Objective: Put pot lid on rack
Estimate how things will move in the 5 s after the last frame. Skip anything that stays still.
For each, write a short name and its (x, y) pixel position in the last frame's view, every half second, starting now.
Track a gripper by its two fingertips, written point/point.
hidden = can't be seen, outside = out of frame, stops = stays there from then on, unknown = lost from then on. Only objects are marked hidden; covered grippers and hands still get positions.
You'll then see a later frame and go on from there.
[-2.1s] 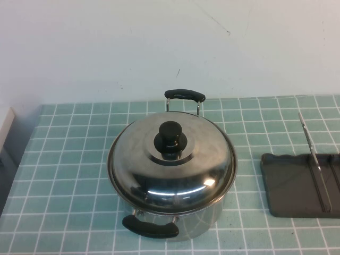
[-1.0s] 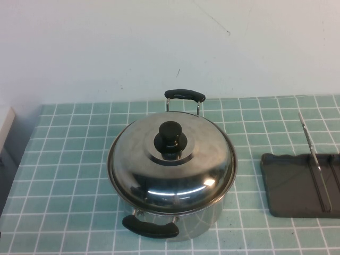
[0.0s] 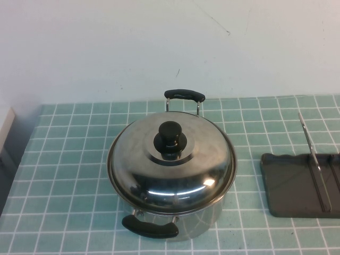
steel pot lid with black knob: (172, 160) (172, 160) (172, 160) (172, 160) (194, 132) (227, 136) (232, 125) (243, 113) (252, 122) (264, 109) (306, 83)
robot's left gripper: outside (71, 120)/(104, 133) (157, 106)/(185, 120) (174, 122)/(196, 132) (175, 81)/(191, 85) (194, 82)/(202, 78) (208, 65)/(222, 71) (218, 49)/(233, 57) (226, 60)/(241, 70) (229, 73)/(245, 81) (181, 76)/(203, 85)
robot's right gripper: outside outside outside outside outside outside outside outside (313, 88)/(315, 99) (270, 92)/(271, 94) (308, 61)/(313, 58)

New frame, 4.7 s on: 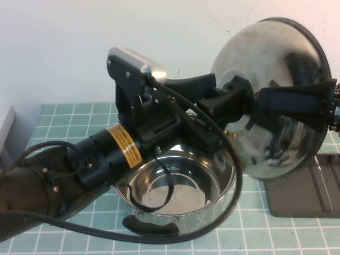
steel pot lid with black knob: (270, 99) (330, 72) (338, 98) (337, 115) (336, 131) (335, 148) stops
robot's left gripper: (220, 83)/(245, 94) (145, 80)/(152, 83) (113, 98)/(113, 98) (114, 101)/(114, 101) (94, 102)/(94, 102) (10, 130)/(10, 130) outside outside outside stops
robot's right gripper: (270, 96)/(273, 96) outside outside (322, 131)/(329, 128) (325, 121)/outside outside outside outside outside outside outside

